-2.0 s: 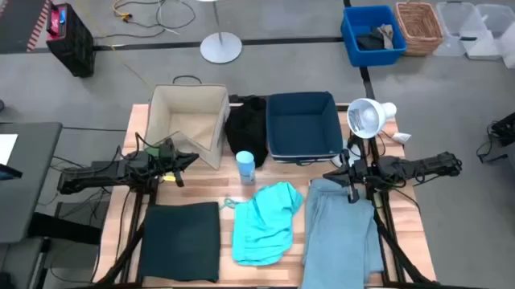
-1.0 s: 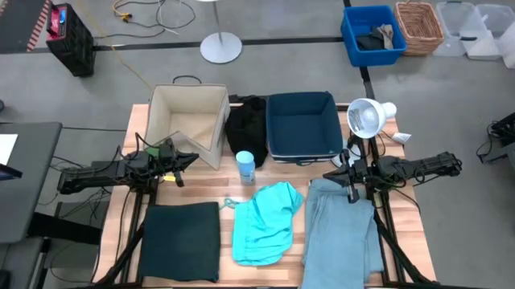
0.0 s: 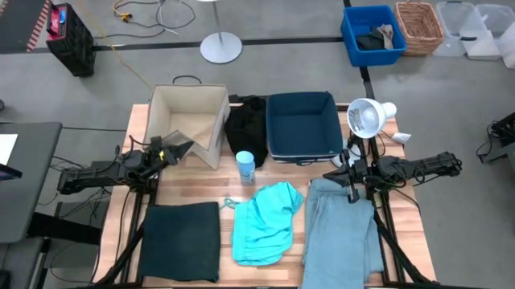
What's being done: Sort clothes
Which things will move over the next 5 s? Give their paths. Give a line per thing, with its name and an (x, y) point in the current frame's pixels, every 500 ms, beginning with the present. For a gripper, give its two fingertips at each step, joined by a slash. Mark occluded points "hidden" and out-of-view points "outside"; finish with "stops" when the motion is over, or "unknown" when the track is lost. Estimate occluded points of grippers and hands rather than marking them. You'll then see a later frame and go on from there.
robot's left gripper: (193, 141)/(193, 141) (188, 145)/(188, 145) (188, 144)/(187, 144) (212, 186)/(211, 189) (189, 210)/(192, 216) (190, 207)/(196, 221) (192, 208)/(198, 222) (193, 210)/(197, 224) (195, 212)/(197, 220) (199, 221)/(199, 222) (195, 224)/(195, 226)
robot's right gripper: (323, 177)/(323, 176) (323, 177)/(323, 176) (326, 171)/(326, 170) (342, 154)/(341, 153) (333, 158)/(332, 157) (327, 164)/(326, 162) (320, 179)/(317, 172) (310, 183)/(307, 174) stops

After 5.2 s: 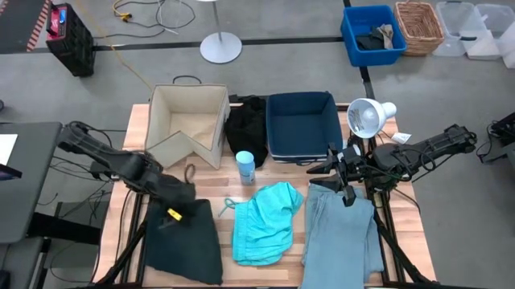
dark green folded garment: (183, 240) (200, 223) (192, 198) (184, 150) (177, 109) (174, 105) (174, 104) (174, 102) (176, 104) (167, 95) (171, 94)
robot's left gripper: (189, 223)/(189, 225) (177, 202)/(175, 203) (158, 176)/(156, 179) (152, 122)/(152, 125) (138, 77)/(139, 79) (139, 76)/(140, 78) (142, 75)/(144, 77) (142, 75)/(144, 77) (144, 76)/(146, 78) (140, 65)/(142, 66) (153, 61)/(155, 62)

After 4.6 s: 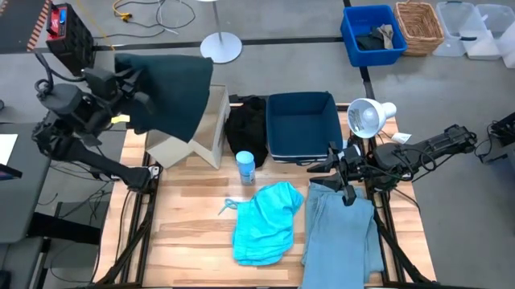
dark green folded garment: (165, 92) (173, 95) (180, 99) (186, 111) (187, 117) (189, 122) (192, 126) stops
robot's left gripper: (141, 64)/(143, 65) (157, 60)/(159, 60) (170, 72)/(172, 73) (182, 85)/(184, 85) (187, 94)/(190, 95) (196, 104)/(202, 107) (197, 105)/(203, 108) (202, 112)/(207, 116) (204, 116)/(209, 120) (207, 116)/(212, 120) (215, 113)/(220, 117)

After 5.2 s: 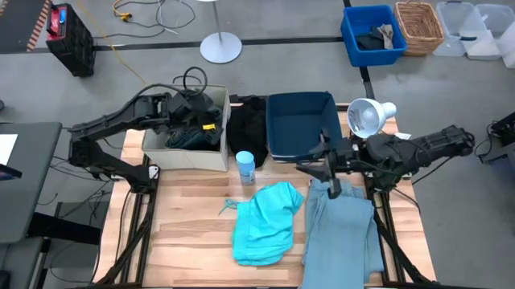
robot's right gripper: (294, 167)/(293, 157) (257, 148)/(260, 139) (239, 123)/(244, 117) (245, 121)/(251, 119) (243, 126)/(253, 124) (247, 125)/(256, 116) (249, 132)/(255, 122) (249, 140)/(254, 130) (251, 145)/(253, 134) (251, 147)/(253, 137) (252, 144)/(252, 143)

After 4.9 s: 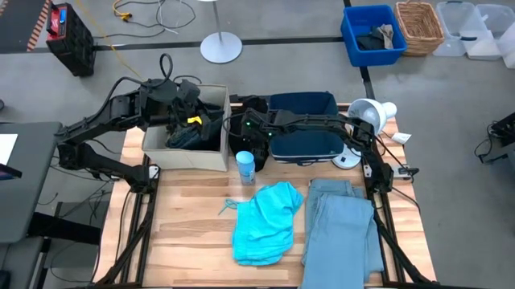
black garment: (249, 134) (249, 134) (248, 134) (249, 133) (249, 127) (247, 113) (247, 111) (248, 111) (243, 112) (234, 113) (227, 114)
robot's left gripper: (220, 107)/(224, 111) (220, 107)/(224, 111) (220, 107)/(224, 111) (220, 107)/(224, 111) (220, 105)/(223, 109) (219, 88)/(223, 93) (217, 86)/(225, 98) (233, 87)/(242, 98) (234, 91)/(234, 91) (221, 85)/(221, 85) (214, 82)/(214, 82)
robot's right gripper: (252, 145)/(253, 141) (251, 143)/(251, 142) (245, 133)/(245, 132) (246, 131)/(246, 131) (245, 109)/(245, 109) (239, 84)/(239, 84) (236, 79)/(236, 79) (233, 86)/(233, 86) (232, 91)/(232, 91) stops

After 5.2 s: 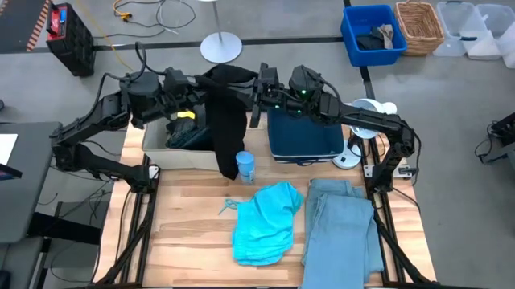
black garment: (225, 115) (217, 125) (212, 135) (212, 136) (211, 135) (209, 133) (208, 134) (207, 133) (204, 127) (208, 140) (206, 140)
robot's left gripper: (212, 85)/(214, 88) (181, 86)/(186, 94) (162, 82)/(166, 90) (162, 84)/(167, 92) stops
robot's right gripper: (227, 87)/(227, 87) (203, 80)/(203, 80) (191, 94)/(191, 93) (185, 113)/(190, 102) (201, 120)/(208, 106) (215, 139)/(223, 126) (216, 134)/(224, 125) (212, 129)/(212, 128) (194, 87)/(194, 87) (187, 113)/(191, 110) (198, 125)/(205, 112)

